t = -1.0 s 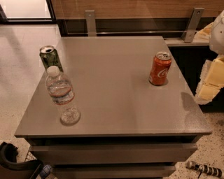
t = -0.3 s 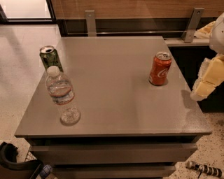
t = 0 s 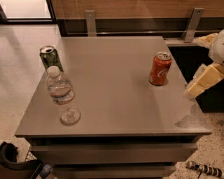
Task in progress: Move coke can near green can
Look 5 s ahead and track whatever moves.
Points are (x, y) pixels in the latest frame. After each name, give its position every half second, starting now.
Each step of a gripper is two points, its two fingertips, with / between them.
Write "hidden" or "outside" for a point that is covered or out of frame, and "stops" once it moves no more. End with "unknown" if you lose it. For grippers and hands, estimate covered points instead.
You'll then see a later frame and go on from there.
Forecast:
red coke can: (160, 69) (160, 69) (160, 69) (160, 69) (160, 69) (159, 69) (158, 70) (157, 70) (156, 70) (146, 57) (128, 45)
robot gripper: (185, 95)/(194, 41) (178, 89)/(201, 46) (175, 85)/(204, 46) (170, 84)/(198, 47) (156, 85)/(183, 51) (153, 80)/(175, 53) (149, 74)/(168, 56) (147, 71)/(163, 57) (146, 71)/(162, 57) (136, 59)/(151, 45) (119, 46)/(132, 32)

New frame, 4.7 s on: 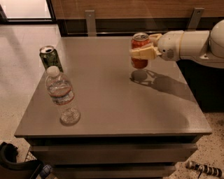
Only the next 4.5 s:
red coke can: (140, 51) (122, 42) (107, 42) (95, 46) (83, 50) (76, 53) (74, 59) stops
robot gripper: (131, 52)/(145, 38) (113, 43)/(126, 30) (98, 43)/(111, 30) (86, 47)/(98, 34) (73, 51)/(84, 38) (66, 54)/(78, 42) (64, 59)/(76, 47) (62, 61)/(75, 47) (61, 62)/(75, 47) (60, 63)/(75, 47)

